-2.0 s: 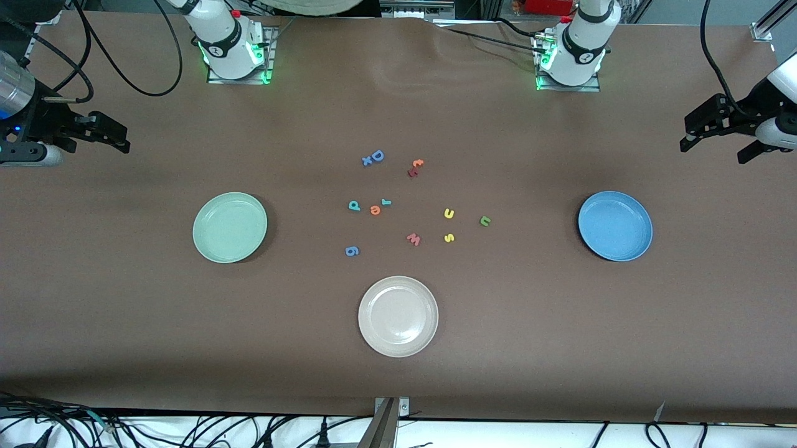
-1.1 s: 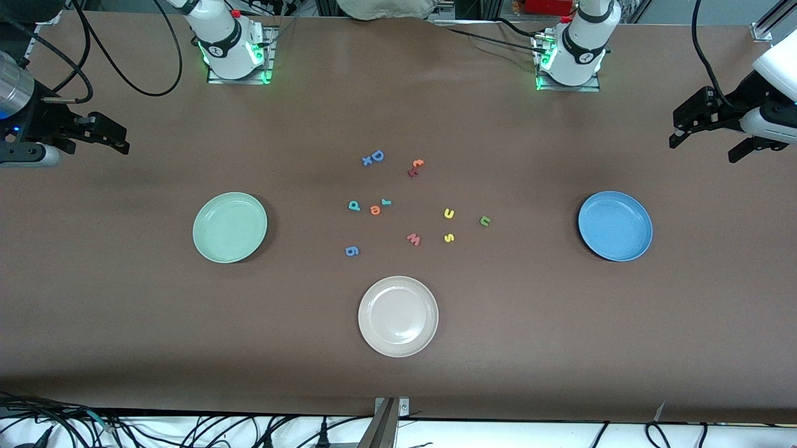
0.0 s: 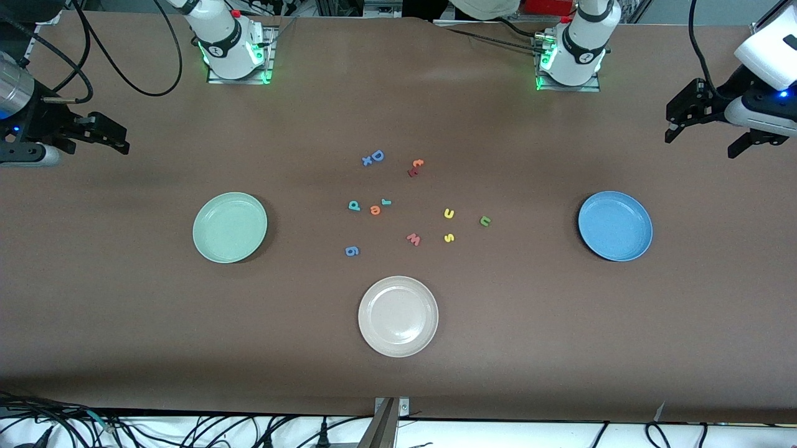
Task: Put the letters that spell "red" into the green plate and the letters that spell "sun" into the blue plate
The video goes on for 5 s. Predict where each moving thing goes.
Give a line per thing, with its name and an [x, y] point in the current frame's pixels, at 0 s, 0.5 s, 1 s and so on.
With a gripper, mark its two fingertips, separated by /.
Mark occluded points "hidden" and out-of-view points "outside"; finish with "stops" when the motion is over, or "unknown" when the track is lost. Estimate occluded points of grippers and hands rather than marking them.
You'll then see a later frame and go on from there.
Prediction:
robot's left gripper: [668, 139]/[726, 153] [673, 138]/[731, 151] [686, 140]/[744, 152] stops
robot's right gripper: [78, 150]/[126, 151] [78, 150]/[126, 151] [78, 150]/[126, 150] [78, 150]/[126, 151] [77, 151]/[126, 151] [78, 151]/[126, 151] [79, 151]/[128, 151] [83, 146]/[131, 146] [105, 136]/[153, 133] [114, 153]/[163, 146] [112, 154]/[161, 147]

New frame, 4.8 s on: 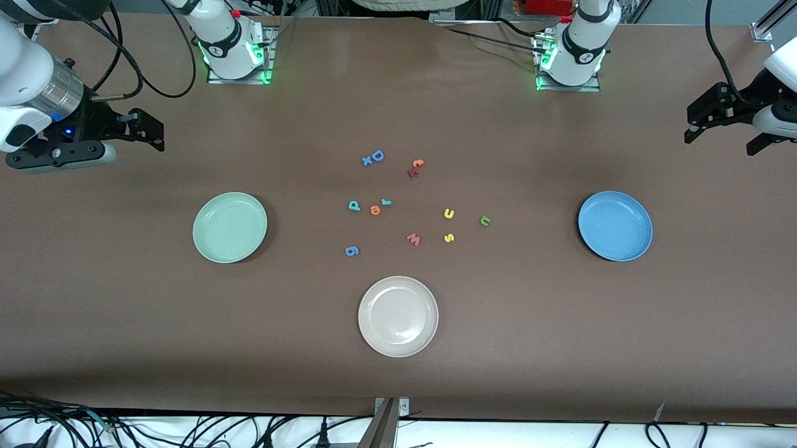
robot's left gripper: [687, 139]/[745, 150] [687, 139]/[745, 150] [686, 139]/[743, 150] [685, 142]/[742, 153] [685, 143]/[742, 154] [686, 143]/[743, 154] [674, 158]/[726, 169] [650, 174]/[697, 186] [590, 197]/[628, 209] [528, 197]/[561, 212] [493, 205]/[521, 220]
robot's right gripper: [112, 154]/[161, 148] [115, 152]/[163, 145] [172, 168]/[215, 159] [271, 187]/[309, 188] [328, 187]/[361, 197] [351, 198]/[377, 216] [365, 200]/[386, 217] [367, 204]/[382, 216] [369, 209]/[377, 215] [328, 208]/[338, 213] [262, 214]/[272, 219]

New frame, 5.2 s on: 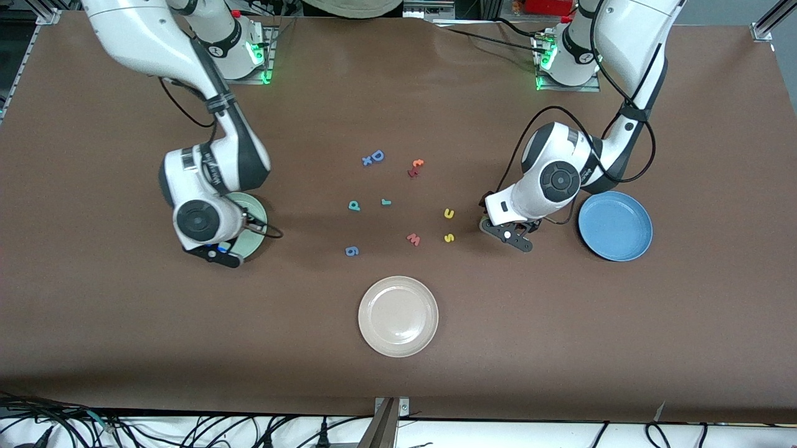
robot's left gripper: [487, 210]/[514, 225] [475, 211]/[502, 223] [470, 210]/[494, 221] [472, 212]/[493, 222] [476, 215]/[492, 222] [481, 220]/[491, 225] [497, 231]/[506, 235] [552, 241]/[561, 246] [602, 238]/[611, 244] [603, 231]/[612, 237] [597, 227]/[619, 242]
robot's right gripper: [236, 217]/[246, 221] [236, 219]/[246, 222] [229, 216]/[253, 225] [232, 207]/[264, 221] [284, 203]/[312, 223] [323, 202]/[346, 222] [337, 201]/[357, 221] [345, 199]/[361, 216] [350, 203]/[361, 214] [350, 205]/[359, 214] [329, 206]/[339, 214]

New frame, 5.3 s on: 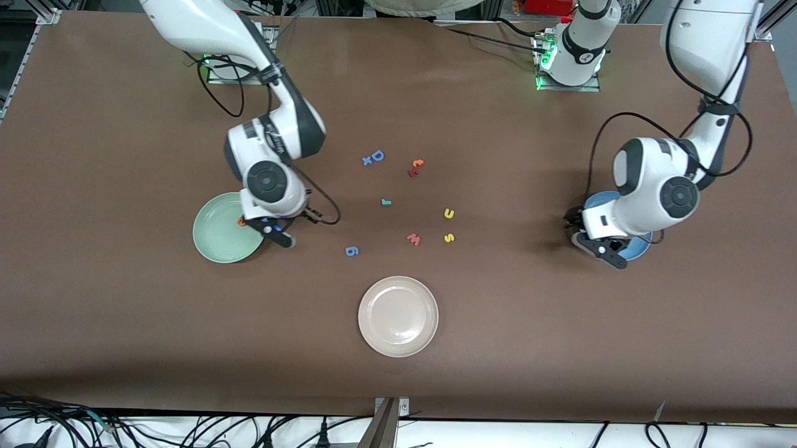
robot's left gripper: [566, 225]/[595, 244] [508, 217]/[540, 228] [476, 220]/[509, 221] [451, 210]/[483, 214] [439, 205]/[469, 212] [438, 208]/[469, 216] stops
robot's right gripper: [292, 206]/[304, 213] [231, 212]/[244, 217] [215, 215]/[227, 219] [209, 216]/[223, 220] [200, 214]/[230, 223] stops

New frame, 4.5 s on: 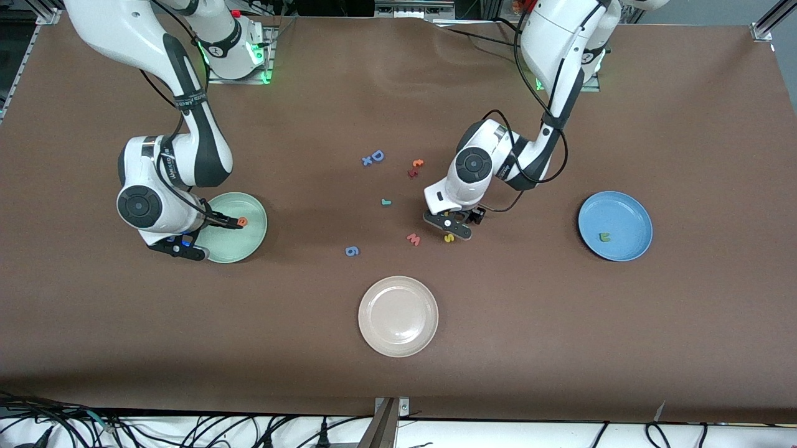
robot's left gripper: [441, 207]/[467, 219] [443, 209]/[463, 218] [444, 209]/[462, 218] [443, 211]/[459, 219] [444, 212]/[455, 218] [448, 216]/[456, 220] [503, 241]/[511, 246] [566, 248]/[574, 254] [607, 244]/[614, 251] [615, 236]/[622, 244] [610, 229]/[631, 251]
robot's right gripper: [198, 213]/[230, 222] [203, 213]/[235, 221] [202, 213]/[234, 221] [201, 212]/[233, 220] [228, 202]/[260, 213] [275, 191]/[302, 207] [321, 187]/[341, 210] [364, 187]/[379, 207] [376, 190]/[389, 208] [379, 193]/[392, 209] [383, 196]/[391, 208]

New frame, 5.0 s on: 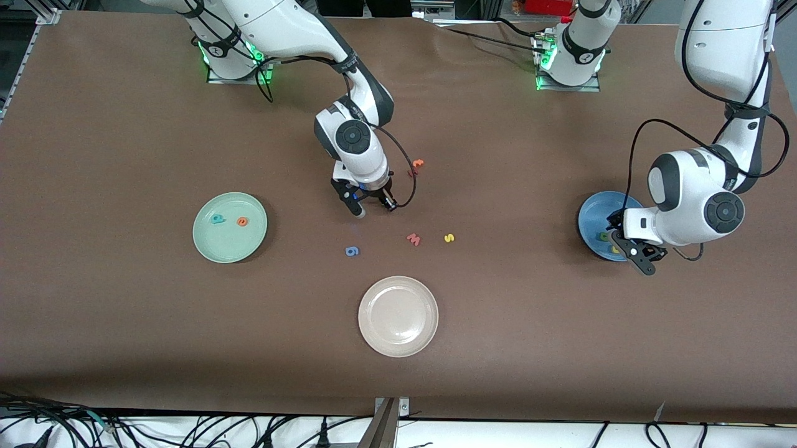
robot's left gripper: [610, 229]/[631, 251] [565, 230]/[593, 251] [504, 225]/[535, 240] [475, 222]/[501, 246] [464, 223]/[480, 252] [453, 228]/[466, 253] [448, 226]/[459, 250] [445, 227]/[455, 249] [445, 230]/[453, 248] [446, 235]/[451, 245] [457, 244]/[460, 251]
robot's right gripper: [383, 196]/[391, 208] [384, 202]/[388, 206] [359, 204]/[363, 209] [312, 207]/[317, 211] [276, 211]/[282, 214] [235, 216]/[242, 219] [226, 230]/[233, 231] [220, 237]/[227, 239] [213, 234]/[239, 240] [206, 216]/[240, 224] [196, 202]/[233, 207]

